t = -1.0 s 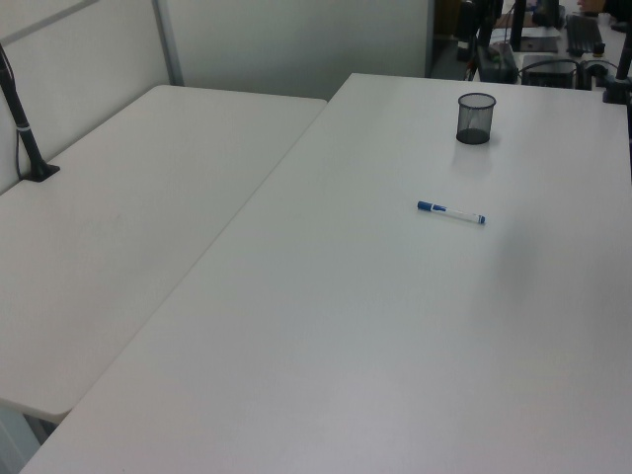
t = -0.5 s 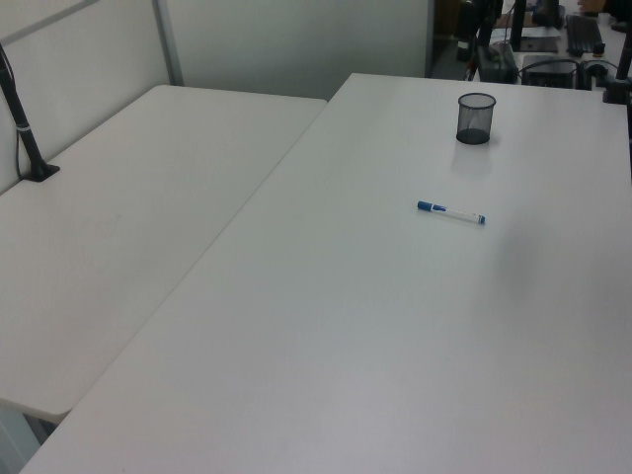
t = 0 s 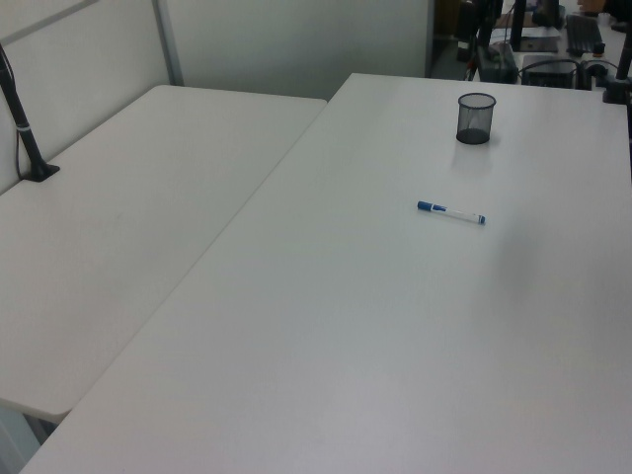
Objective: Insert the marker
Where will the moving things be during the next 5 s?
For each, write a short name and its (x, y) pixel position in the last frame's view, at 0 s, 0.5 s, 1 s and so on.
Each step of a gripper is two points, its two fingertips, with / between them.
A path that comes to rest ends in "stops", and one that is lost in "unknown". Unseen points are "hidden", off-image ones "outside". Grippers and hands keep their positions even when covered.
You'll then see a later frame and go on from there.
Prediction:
blue and white marker: (451, 212) (451, 212) (451, 212) (451, 212) (451, 212) (447, 212) (445, 176) (458, 88) (466, 75) (469, 81) (472, 100)
gripper: (484, 46)/(464, 61) (482, 59)/(473, 77) (466, 107)/(452, 128) (448, 158)/(429, 182) (440, 194)/(425, 211) (425, 204)/(421, 208) (415, 158)/(409, 161) (440, 68)/(435, 71) (453, 54)/(449, 57) (457, 58)/(452, 61) (455, 73)/(450, 77)

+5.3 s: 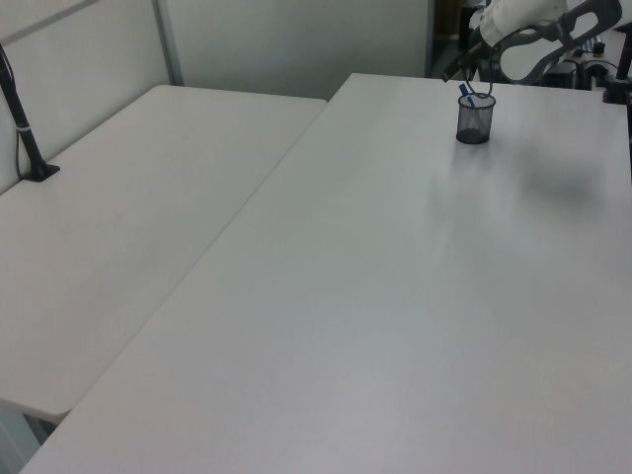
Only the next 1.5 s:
gripper: (464, 66)/(449, 78) (464, 50)/(439, 65) (483, 49)/(457, 65) (482, 63)/(457, 75)

